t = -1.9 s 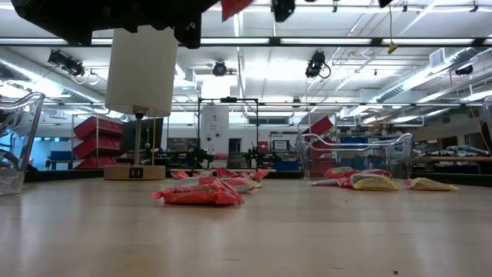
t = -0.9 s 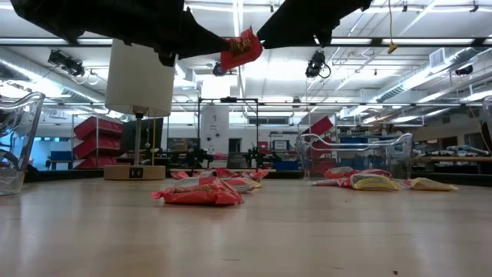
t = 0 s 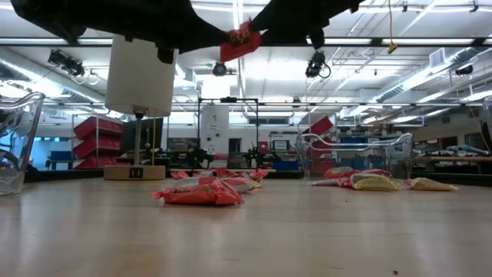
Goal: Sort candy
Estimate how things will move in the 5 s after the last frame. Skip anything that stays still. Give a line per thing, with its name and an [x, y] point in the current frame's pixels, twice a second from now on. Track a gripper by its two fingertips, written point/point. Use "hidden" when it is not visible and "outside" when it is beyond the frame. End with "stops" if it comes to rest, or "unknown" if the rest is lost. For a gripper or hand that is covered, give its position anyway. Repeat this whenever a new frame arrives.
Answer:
red-orange candy packet: [240, 42] [242, 42] [245, 42] [256, 48] [272, 56] [312, 72] [352, 99] [364, 125] [368, 141] [369, 154] [372, 165]
robot's left gripper: [228, 39]/[228, 39] [229, 37]/[229, 37] [229, 39]/[229, 39] [226, 54]/[226, 54] [220, 69]/[224, 66] stops
robot's right gripper: [249, 32]/[258, 43] [248, 33]/[255, 43] [249, 38]/[250, 40] [253, 46]/[254, 46] [265, 55]/[265, 55] [317, 67]/[317, 67] [360, 97]/[360, 97] [368, 124]/[368, 124] [377, 146]/[377, 146] [369, 149]/[369, 149] [371, 149]/[375, 149]

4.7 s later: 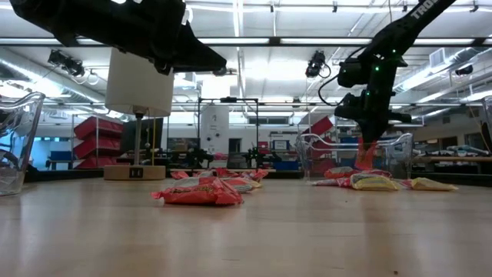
red-orange candy packet: [366, 154] [377, 173] stops
robot's left gripper: [221, 67]/[225, 64] [221, 67]/[225, 63] [221, 67]/[226, 63] [225, 64]/[227, 58] [225, 49]/[226, 40] outside outside outside outside outside outside
robot's right gripper: [366, 149]/[367, 149] [376, 150]/[381, 150] [367, 129]/[371, 129] [343, 96]/[347, 98] [315, 72]/[318, 75] [284, 51]/[287, 56] [266, 70]/[269, 75] [245, 101]/[249, 103] [254, 139]/[259, 140] [256, 167]/[264, 166] [260, 179]/[264, 178]

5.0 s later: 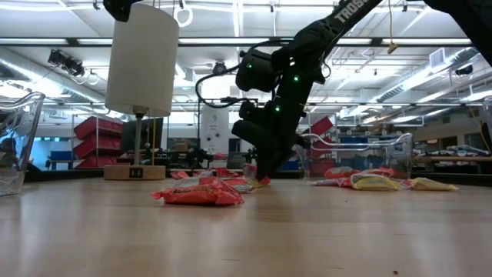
red-orange candy packet: [255, 175] [249, 134] [242, 93] [236, 57] [236, 49] [236, 48] [249, 83] [276, 148] [290, 180] stops
robot's left gripper: outside [171, 26]/[168, 15] [193, 58]/[194, 52] [213, 53]/[215, 45] [217, 46]/[219, 37] [218, 46]/[219, 42] [214, 53]/[214, 53] [211, 57]/[211, 57] [209, 64]/[209, 64] [191, 86]/[191, 86] [206, 98]/[206, 98]
robot's right gripper: [260, 179]/[264, 178] [260, 165]/[260, 165] [256, 96]/[256, 96] [249, 61]/[249, 61] [247, 53]/[247, 53] [247, 51]/[247, 51] [249, 51]/[249, 50] [253, 82]/[255, 80] [284, 130]/[284, 130] [258, 161]/[258, 161] [302, 137]/[302, 137]

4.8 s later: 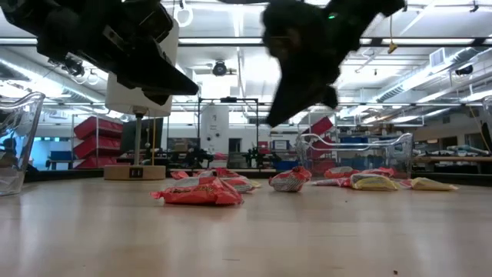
robot's left gripper: [196, 91]/[196, 91] [236, 121]/[236, 121] [261, 171]/[261, 171] [270, 174]/[270, 174] [276, 174]/[276, 174] [265, 193]/[265, 193] [278, 171]/[278, 171] [273, 179]/[273, 179] stops
robot's right gripper: [270, 125]/[270, 125] [304, 155]/[304, 155] [300, 163]/[300, 163] [297, 161]/[297, 161] [287, 169]/[287, 169] [288, 180]/[288, 180] [302, 190]/[302, 190] [309, 191]/[309, 191] [308, 145]/[309, 145] [307, 163]/[311, 163] [304, 183]/[311, 179]

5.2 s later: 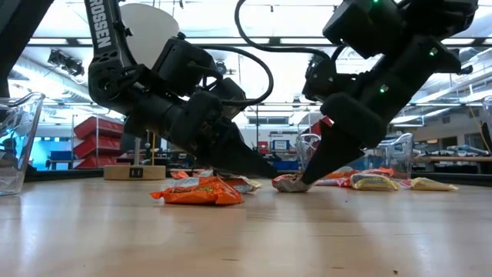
red-orange candy packet: [293, 182] [294, 182] [295, 182] [296, 162] [318, 97] [327, 96] [336, 95] [341, 129] [347, 155] [349, 163] [351, 171]
robot's left gripper: [275, 175]/[275, 175] [279, 166]/[279, 166] [287, 115]/[287, 115] [273, 31]/[273, 31] outside outside [211, 4]/[211, 4] outside [133, 2]/[133, 2] [127, 16]/[127, 16] [125, 45]/[125, 45]
robot's right gripper: [304, 183]/[310, 179] [306, 183]/[309, 181] [308, 183]/[309, 182] [308, 160]/[308, 160] [328, 97]/[328, 97] [338, 68]/[338, 68] [341, 94]/[341, 94] [346, 126]/[346, 126] [350, 149]/[352, 149] [341, 134]/[345, 135] [300, 70]/[302, 74]

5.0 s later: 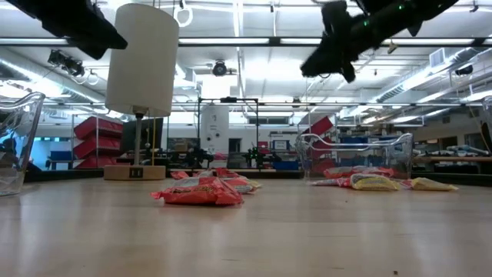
red-orange candy packet: [231, 185] [231, 185] [231, 185] [231, 185] [231, 185] [231, 185] [231, 185] [231, 185] [231, 185] [230, 183] [227, 174]
robot's left gripper: [125, 45]/[125, 45] [133, 57]/[133, 57] [136, 59]/[136, 59] [136, 60]/[136, 60] [136, 61]/[136, 61] [134, 66]/[134, 66] [135, 72]/[135, 72] stops
robot's right gripper: [300, 70]/[302, 74] [279, 55]/[280, 60] [250, 83]/[252, 87] [231, 123]/[234, 124] [238, 148]/[241, 148] [240, 184]/[241, 179] [241, 191]/[243, 185] [241, 190]/[243, 186] [242, 189]/[243, 187] [243, 188]/[243, 188] [245, 180]/[245, 180]

